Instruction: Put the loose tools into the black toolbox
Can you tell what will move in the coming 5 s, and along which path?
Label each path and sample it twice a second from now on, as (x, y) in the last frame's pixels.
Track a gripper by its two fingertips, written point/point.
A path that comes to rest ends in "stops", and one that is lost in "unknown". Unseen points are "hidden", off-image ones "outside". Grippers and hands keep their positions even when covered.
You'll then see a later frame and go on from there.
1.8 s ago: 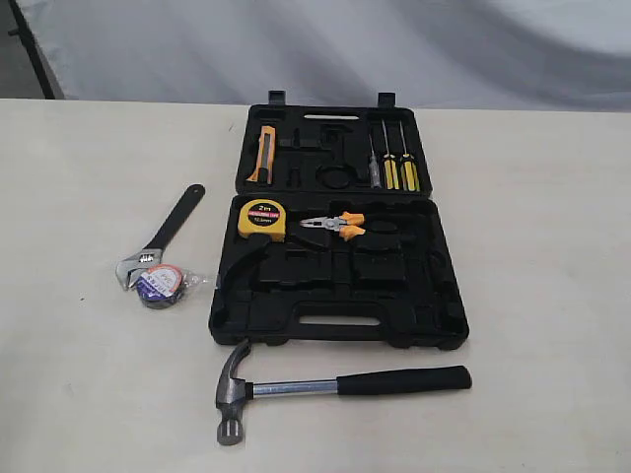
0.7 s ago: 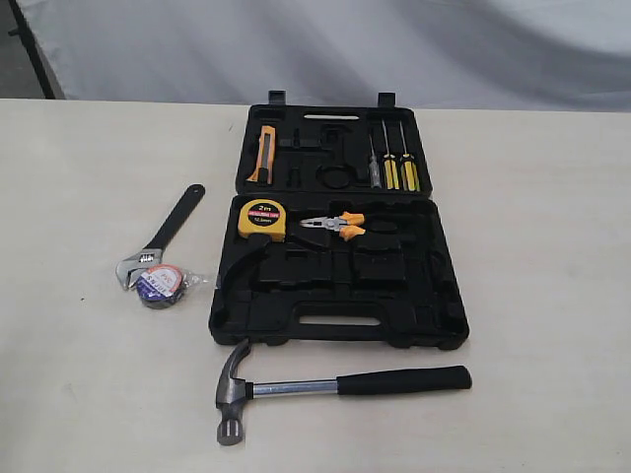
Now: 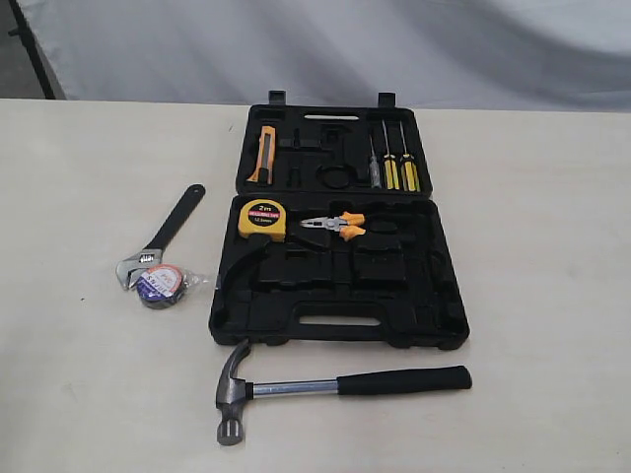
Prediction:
claw hammer with black grip: (335, 387) (335, 387) (335, 387) (335, 389) (335, 390) (334, 341) (349, 281) (334, 276) (338, 283) (342, 286) (342, 289)
robot's right gripper: outside outside (395, 264)/(395, 264) (271, 410)/(284, 371) (276, 415)/(280, 385) (268, 346)/(270, 327) (301, 256)/(303, 240) (266, 287)/(266, 272) (286, 289)/(286, 268) (278, 266)/(282, 246) (326, 284)/(326, 284)

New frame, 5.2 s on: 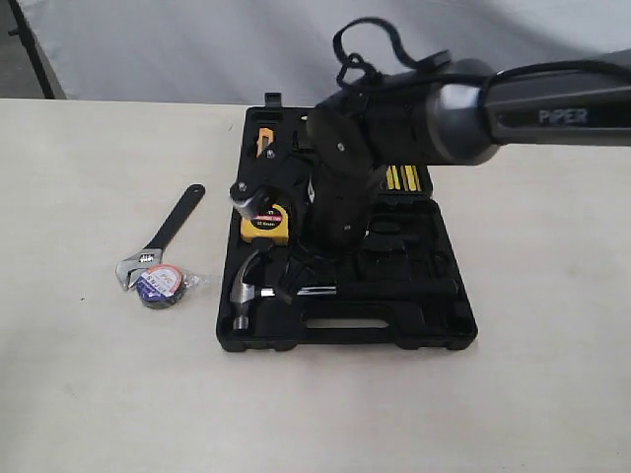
wrapped roll of electrical tape: (161, 286) (161, 286) (161, 286) (161, 286) (161, 286) (168, 272) (261, 159) (297, 165) (333, 171) stops
robot's right gripper: (323, 268)/(323, 267) (292, 292)/(292, 292) (250, 200)/(251, 200) (139, 255)/(176, 230) (137, 302)/(182, 260) (153, 298)/(186, 264) (275, 168)/(311, 147) (338, 162)/(372, 148) (318, 176)/(350, 164) (314, 164)/(355, 152) (312, 160)/(357, 148)

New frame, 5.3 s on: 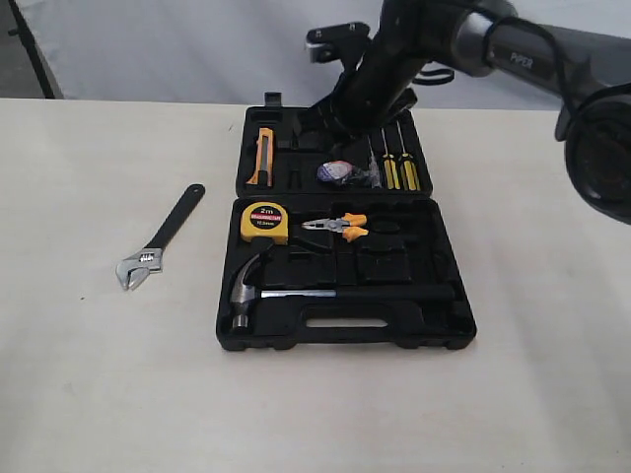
adjustable wrench with black handle: (160, 239) (160, 239) (160, 239) (160, 239) (170, 259) (172, 262) (157, 265) (142, 269) (140, 281) (147, 300) (147, 300)
robot's right gripper: (326, 145)/(342, 141) (318, 175)/(349, 166) (205, 188)/(238, 173) (140, 231)/(141, 231) (156, 268)/(157, 268) (164, 262)/(164, 262) (129, 326)/(130, 326) (129, 247)/(129, 246) (164, 262)/(164, 262) (140, 279)/(153, 245) (140, 304)/(133, 265)

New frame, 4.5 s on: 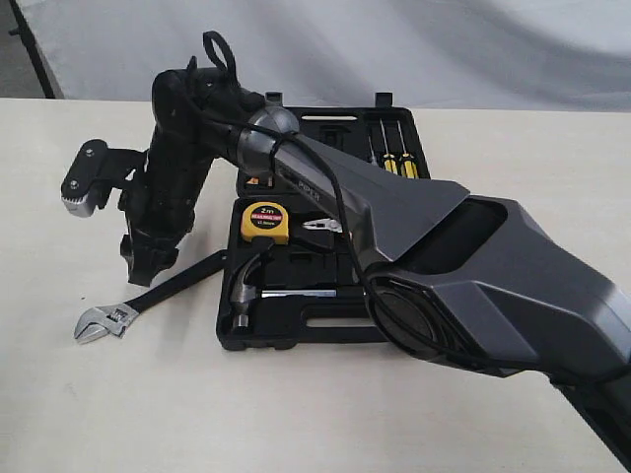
claw hammer with black grip: (342, 293) (342, 293) (342, 293) (342, 293) (342, 293) (342, 293) (346, 293) (369, 297) (377, 299) stops
adjustable wrench with black handle: (147, 300) (147, 300) (147, 300) (147, 301) (147, 301) (147, 301) (149, 301) (159, 301) stops
black plastic toolbox: (343, 236) (343, 236) (343, 236) (343, 236) (343, 236) (343, 236) (346, 237) (361, 238) stops
robot's right gripper: (140, 279)/(153, 245) (140, 304)/(133, 265) (130, 301)/(123, 260) (144, 271)/(144, 251) (148, 287)/(148, 285) (153, 329)/(138, 284) (142, 338)/(130, 300) (152, 320)/(147, 299) (118, 285)/(118, 282) (144, 305)/(147, 264) (154, 311)/(163, 273)

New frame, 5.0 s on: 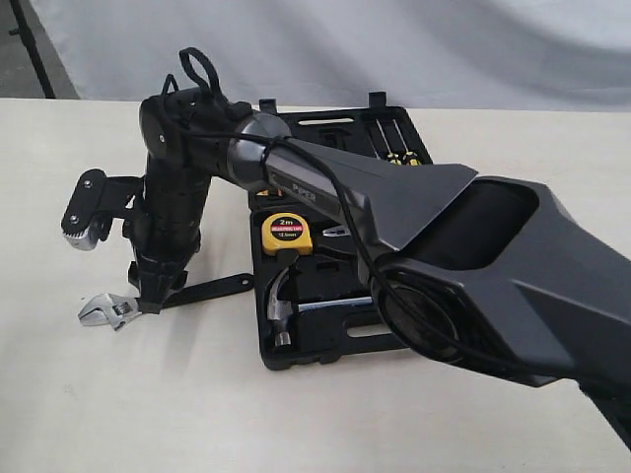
claw hammer with black grip: (377, 299) (377, 299) (377, 299) (377, 299) (377, 299) (377, 299) (377, 299) (377, 299) (372, 300) (369, 302) (362, 302)
adjustable wrench with black handle: (162, 300) (162, 300) (157, 297) (143, 266) (208, 227) (345, 242) (388, 261) (388, 262) (383, 266) (379, 269) (374, 269)
robot's right gripper: (154, 311)/(163, 273) (120, 297)/(132, 259) (140, 322)/(146, 283) (137, 307)/(140, 287) (124, 209)/(132, 188) (355, 225)/(358, 206) (368, 268)/(368, 250) (373, 272)/(371, 253) (364, 281)/(364, 263) (344, 273)/(355, 231) (524, 228)/(524, 228)

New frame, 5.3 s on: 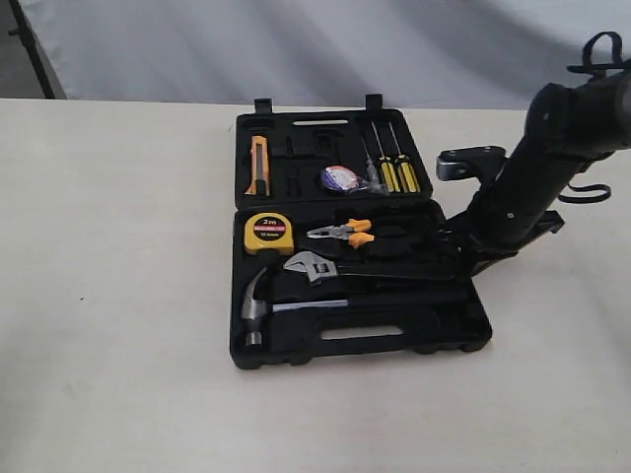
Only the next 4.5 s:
claw hammer with black grip: (353, 302) (298, 300) stops
wrapped roll of electrical tape: (339, 179) (313, 178) stops
adjustable wrench with black handle: (368, 269) (318, 269) stops
black plastic toolbox: (348, 240) (303, 239) stops
robot's right gripper: (463, 270)/(463, 270) (422, 278)/(422, 278) (528, 152)/(528, 152) outside outside outside stops

